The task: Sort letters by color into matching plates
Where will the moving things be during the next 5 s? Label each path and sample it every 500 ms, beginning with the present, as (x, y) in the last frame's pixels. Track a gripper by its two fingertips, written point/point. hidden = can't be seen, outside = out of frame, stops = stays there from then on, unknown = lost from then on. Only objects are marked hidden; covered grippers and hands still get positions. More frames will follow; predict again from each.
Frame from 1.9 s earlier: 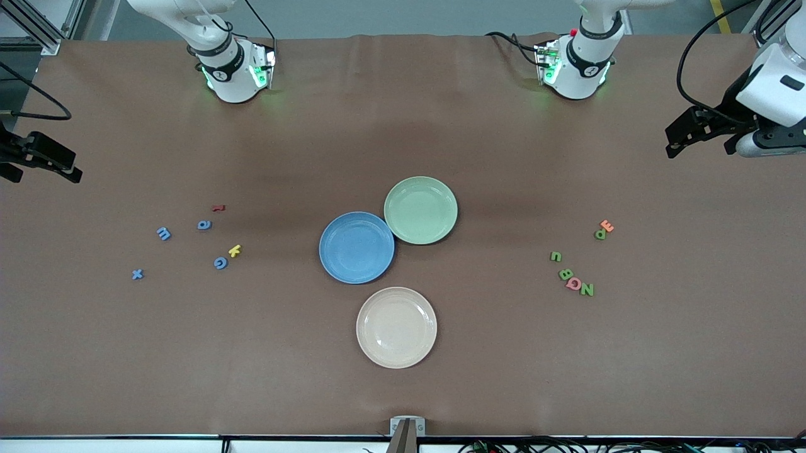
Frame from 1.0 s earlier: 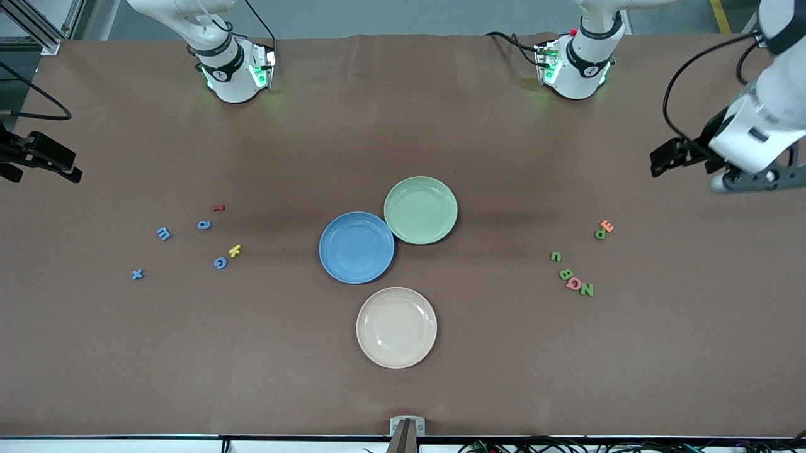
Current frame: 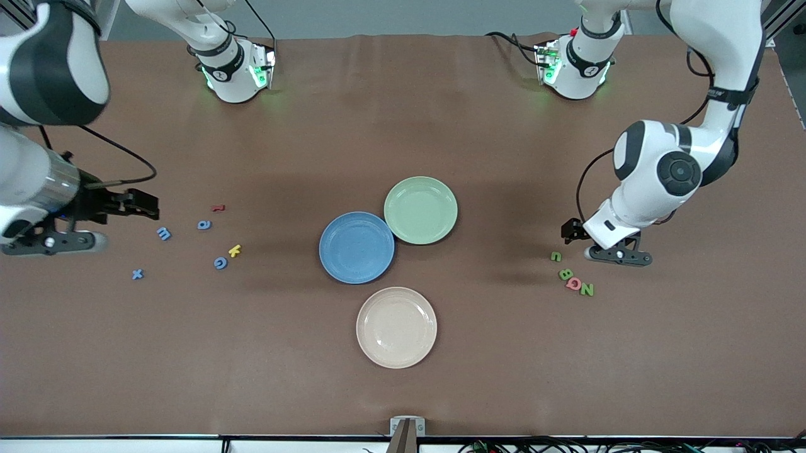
robot's left gripper: (567, 242)/(601, 246) (553, 246)/(579, 252) (552, 251)/(571, 255) (550, 253)/(568, 257) (548, 253)/(564, 256) (551, 255)/(560, 257) (550, 257)/(559, 259) (500, 236)/(510, 236) (462, 215)/(472, 214) (436, 205)/(445, 203) (422, 202)/(441, 197)
robot's right gripper: (110, 220)/(158, 216) (162, 255)/(203, 251) (185, 262)/(221, 259) (199, 267)/(232, 264) (204, 263)/(234, 261) (205, 264)/(233, 264) (209, 265)/(231, 266) (212, 266)/(229, 266) (214, 266)/(226, 266) (217, 265)/(229, 265) (238, 254)/(251, 255)

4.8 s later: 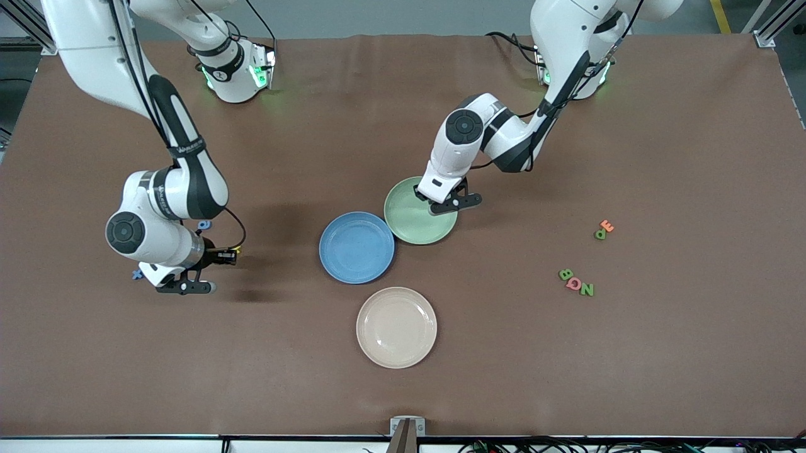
robot's left gripper: (429, 201)/(438, 199) (425, 217)/(454, 208) (495, 268)/(524, 254) (539, 276)/(565, 258) (554, 278)/(577, 260) (550, 280)/(572, 265) (555, 282)/(575, 266) (560, 283)/(580, 268) (557, 282)/(576, 267) (558, 281)/(575, 267) (561, 280)/(570, 273)
robot's right gripper: (221, 261)/(233, 261) (275, 242)/(288, 245) (337, 231)/(349, 235) (360, 233)/(372, 237) (362, 231)/(374, 235) (356, 230)/(375, 237) (316, 221)/(348, 233) (250, 224)/(285, 233) (212, 229)/(246, 232) (198, 231)/(231, 228) (176, 229)/(209, 226)

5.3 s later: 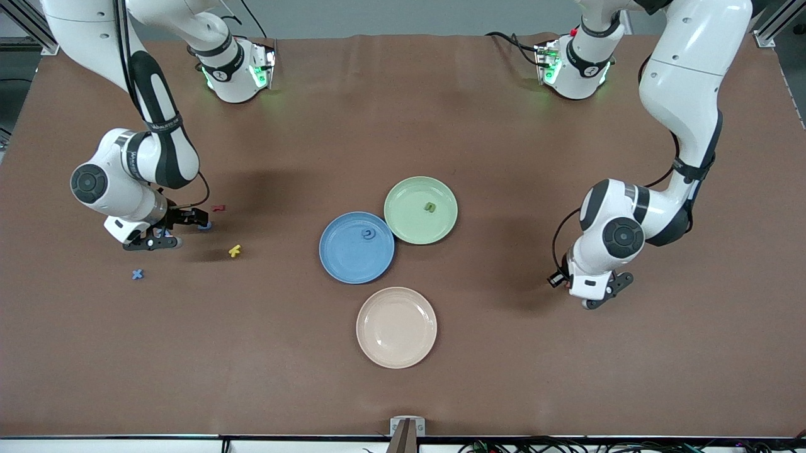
robot's left gripper: (555, 278)/(565, 271) (519, 259)/(529, 253) (463, 230)/(474, 225) (423, 213)/(434, 208) (425, 228)/(448, 214) (490, 274)/(518, 257) (558, 295)/(584, 275) (587, 300)/(606, 275) (591, 299)/(602, 274) (591, 300)/(597, 277) (587, 296)/(591, 281)
robot's right gripper: (173, 226)/(204, 223) (177, 225)/(207, 223) (186, 226)/(211, 225) (193, 226)/(215, 225) (198, 226)/(212, 226) (199, 228)/(211, 227) (222, 236)/(234, 236) (266, 232)/(280, 233) (321, 226)/(334, 230) (339, 233)/(351, 236) (345, 230)/(357, 234)

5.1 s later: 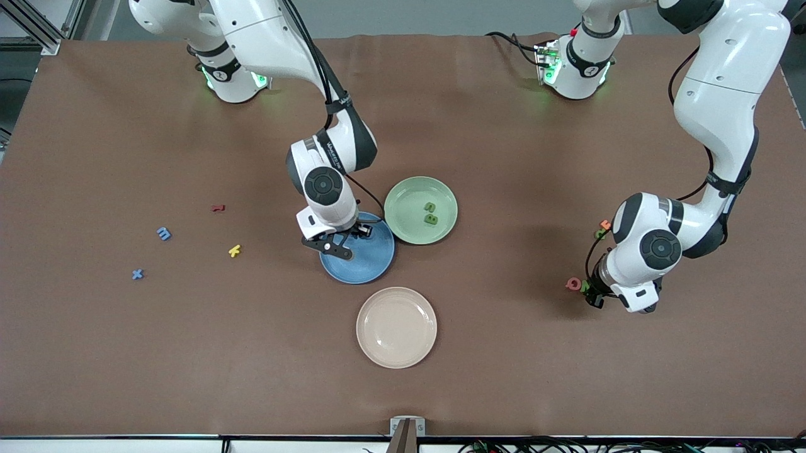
green letter N: (587, 289) (575, 283) (563, 276) (528, 263) (480, 243) (438, 223) (420, 217) (413, 214) stops
robot's left gripper: (587, 295)/(591, 283) (595, 297)/(599, 286) (577, 288)/(583, 277) (528, 273)/(533, 261) (475, 249)/(481, 238) (438, 232)/(446, 223) (423, 222)/(432, 214) (417, 217)/(426, 210) (408, 212)/(417, 205) (406, 223)/(427, 205) (475, 265)/(501, 242)
robot's right gripper: (344, 231)/(356, 235) (337, 228)/(362, 237) (290, 214)/(324, 225) (198, 220)/(236, 224) (119, 235)/(156, 233) (120, 225)/(155, 223) (135, 227)/(166, 227) (150, 230)/(180, 228) (147, 234)/(175, 231) (155, 236)/(171, 234) (160, 237)/(169, 236)

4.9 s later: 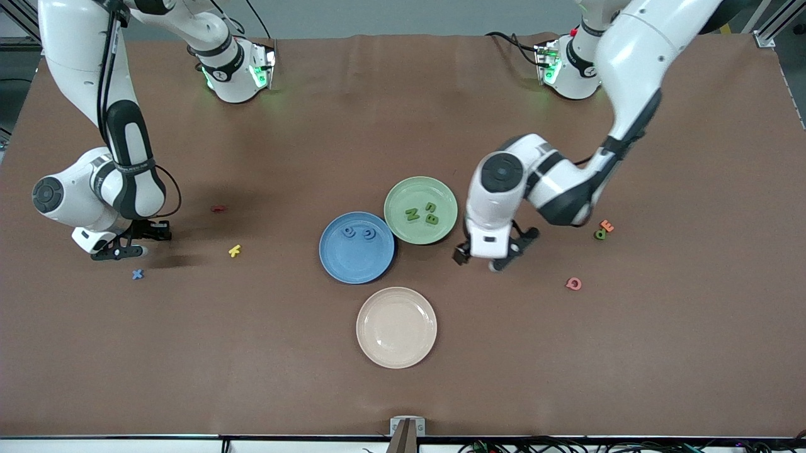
robot's left gripper: (462, 259)/(487, 236) (533, 281)/(566, 268) (589, 263)/(626, 264) (589, 249)/(621, 255) (593, 243)/(618, 251) (590, 238)/(614, 245) (590, 236)/(612, 243) (592, 236)/(613, 242) (592, 236)/(612, 241) (595, 235)/(606, 239) (593, 237)/(603, 240)
robot's right gripper: (160, 237)/(169, 236) (167, 238)/(176, 237) (183, 253)/(192, 252) (254, 248)/(264, 248) (320, 237)/(330, 239) (346, 247)/(355, 250) (357, 260)/(366, 262) (361, 260)/(372, 263) (340, 248)/(370, 254) (228, 232)/(267, 235) (140, 240)/(179, 236)

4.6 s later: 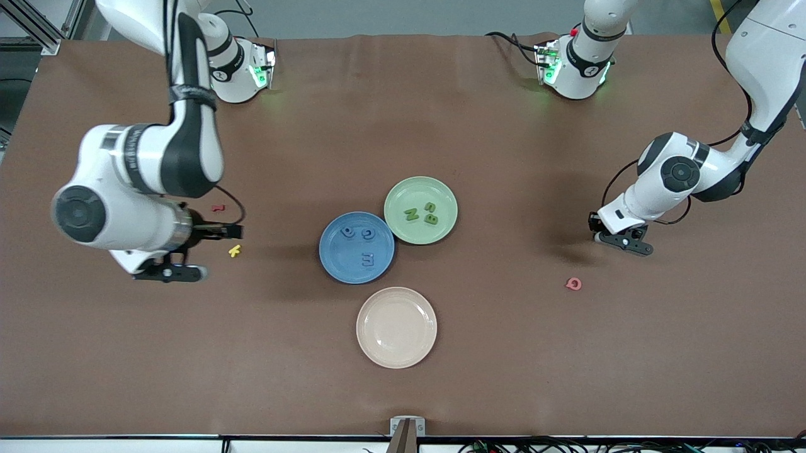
robot's left gripper: (596, 236)/(605, 239) (593, 240)/(602, 243) (594, 247)/(604, 250) (573, 249)/(583, 251) (549, 249)/(559, 251) (534, 248)/(545, 249) (523, 247)/(534, 248) (508, 243)/(518, 243) (480, 229)/(490, 229) (455, 219)/(465, 218) (431, 210)/(441, 208)
robot's right gripper: (199, 232)/(238, 233) (122, 242)/(161, 237) (102, 251)/(138, 242) (116, 262)/(148, 253) (116, 275)/(147, 265) (119, 279)/(150, 270) (127, 280)/(148, 273) (132, 279)/(141, 276) (141, 280)/(150, 277) (172, 282)/(181, 279) (235, 261)/(244, 260)

